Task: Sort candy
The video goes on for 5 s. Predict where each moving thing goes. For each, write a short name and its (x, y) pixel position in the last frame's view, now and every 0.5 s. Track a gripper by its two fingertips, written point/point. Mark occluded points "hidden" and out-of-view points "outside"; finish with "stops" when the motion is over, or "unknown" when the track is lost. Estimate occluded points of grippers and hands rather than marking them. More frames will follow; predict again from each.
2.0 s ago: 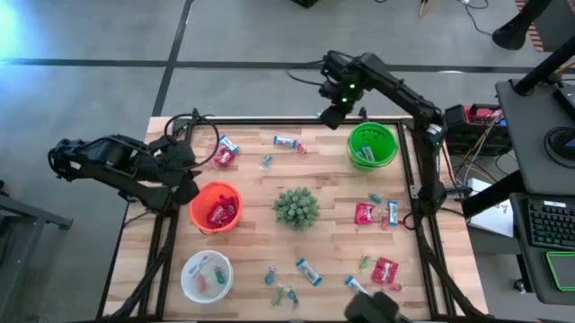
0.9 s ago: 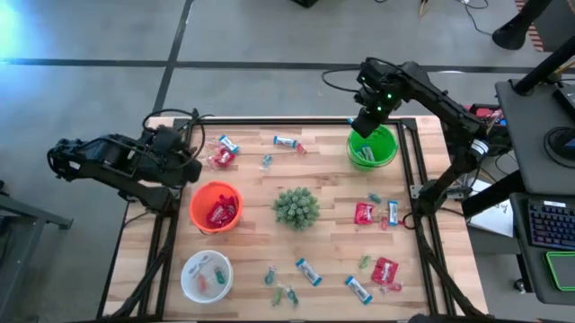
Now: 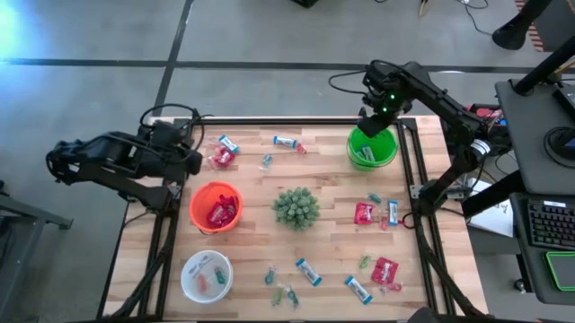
robot's left gripper: (187, 137)/(193, 140) (191, 140)/(197, 144) (185, 134)/(193, 140) (165, 122)/(173, 127) (175, 116)/(182, 122) (185, 120)/(192, 123) (200, 122)/(207, 123) (198, 136)/(206, 137) (202, 139)/(210, 139) (215, 113)/(223, 113) (206, 114)/(213, 116)
robot's right gripper: (376, 131)/(376, 131) (376, 131)/(382, 127) (373, 134)/(379, 130) (364, 143)/(369, 138) (356, 141)/(362, 137) (354, 144)/(360, 140) (354, 145)/(359, 139) (354, 145)/(358, 139) (354, 146)/(358, 140) (356, 149)/(360, 143) (357, 150)/(362, 144)

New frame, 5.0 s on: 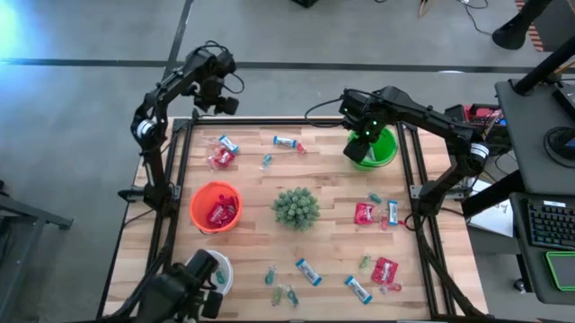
robot's left gripper: (206, 114)/(213, 116) (201, 115)/(208, 118) (197, 133)/(202, 137) (202, 141)/(207, 145) (207, 146)/(212, 150) (209, 149)/(214, 152) (211, 151)/(216, 154) (213, 151)/(218, 154) (213, 152)/(218, 154) stops

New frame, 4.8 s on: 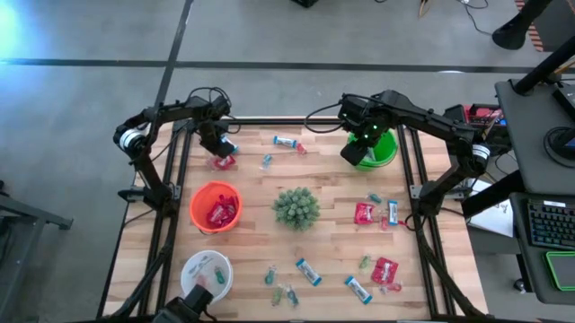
small red candy in clear wrapper: (217, 155) (215, 154) (213, 154) (206, 161) (197, 191) (194, 228) (195, 249) (196, 269) (197, 279) (211, 279) (214, 279)
robot's left gripper: (214, 155)/(214, 155) (212, 149)/(212, 149) (205, 148)/(205, 148) (200, 165)/(200, 165) (191, 194)/(191, 194) (188, 228)/(188, 228) (187, 260)/(187, 260) (192, 276)/(192, 276) (189, 274)/(188, 276) (196, 265)/(196, 271) (191, 239)/(191, 245)
robot's right gripper: (356, 154)/(361, 148) (355, 154)/(361, 148) (354, 153)/(360, 147) (353, 152)/(359, 147) (348, 149)/(354, 144) (347, 148)/(353, 144) (347, 148)/(354, 144) (346, 152)/(353, 148) (346, 152)/(352, 148) (349, 163)/(354, 159) (372, 168)/(378, 165)

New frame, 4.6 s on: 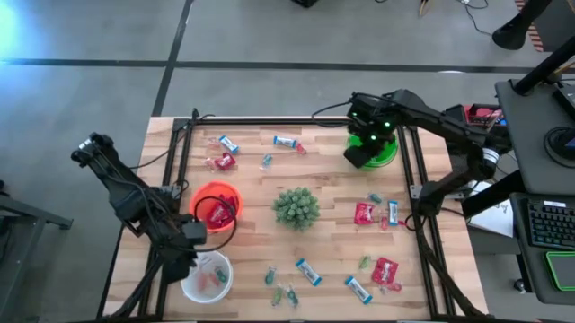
square red candy packet: (364, 214) (364, 214) (364, 214) (364, 214) (364, 214) (364, 214) (363, 214) (361, 214) (361, 214) (348, 198) (314, 178)
robot's left gripper: (195, 259)/(195, 265) (192, 233)/(192, 239) (195, 221)/(195, 227) (194, 220)/(193, 226) (190, 216)/(189, 222) (190, 215)/(189, 221) (190, 215)/(189, 221) (190, 215)/(189, 221) (191, 214)/(190, 220) (193, 209)/(193, 215) (204, 191)/(204, 197)
robot's right gripper: (356, 166)/(362, 162) (374, 171)/(381, 168) (378, 193)/(386, 189) (362, 201)/(370, 198) (367, 208)/(378, 205) (365, 207)/(377, 206) (363, 209)/(374, 209) (363, 210)/(371, 210) (365, 209)/(365, 209) (350, 191)/(350, 191) (318, 169)/(319, 169)

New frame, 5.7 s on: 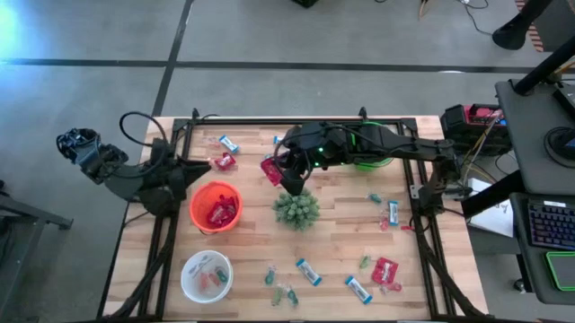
square red candy packet: (272, 170) (264, 171) (263, 171) (262, 170) (262, 173) (262, 176) (249, 177) (216, 182) (202, 201) (216, 215) (216, 216)
robot's left gripper: (210, 164)/(212, 167) (232, 164)/(234, 168) (251, 171)/(253, 175) (254, 165)/(256, 169) (263, 167)/(265, 171) (261, 172)/(261, 172) (253, 175)/(253, 175) (216, 180)/(216, 180) (200, 199)/(200, 199) (199, 195)/(199, 203) (197, 194)/(197, 202)
robot's right gripper: (275, 162)/(275, 162) (268, 163)/(268, 163) (266, 163)/(266, 163) (265, 162)/(265, 162) (265, 163)/(265, 163) (264, 165)/(264, 165) (258, 168)/(259, 165) (269, 159)/(272, 153) (299, 158)/(301, 153) (296, 146)/(302, 138) (289, 118)/(296, 110)

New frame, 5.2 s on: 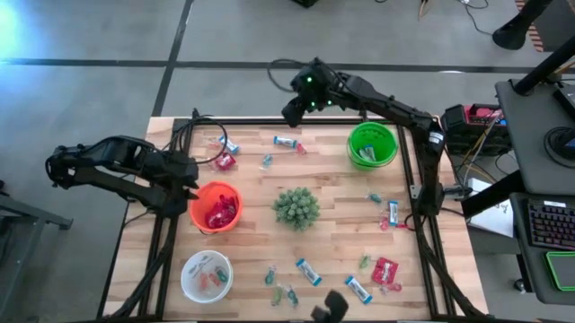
robot's left gripper: (197, 190)/(197, 198) (198, 178)/(200, 186) (197, 165)/(202, 171) (193, 141)/(198, 147) (209, 131)/(215, 135) (222, 138)/(227, 142) (222, 143)/(226, 147) (218, 153)/(223, 156) (219, 158)/(224, 161) stops

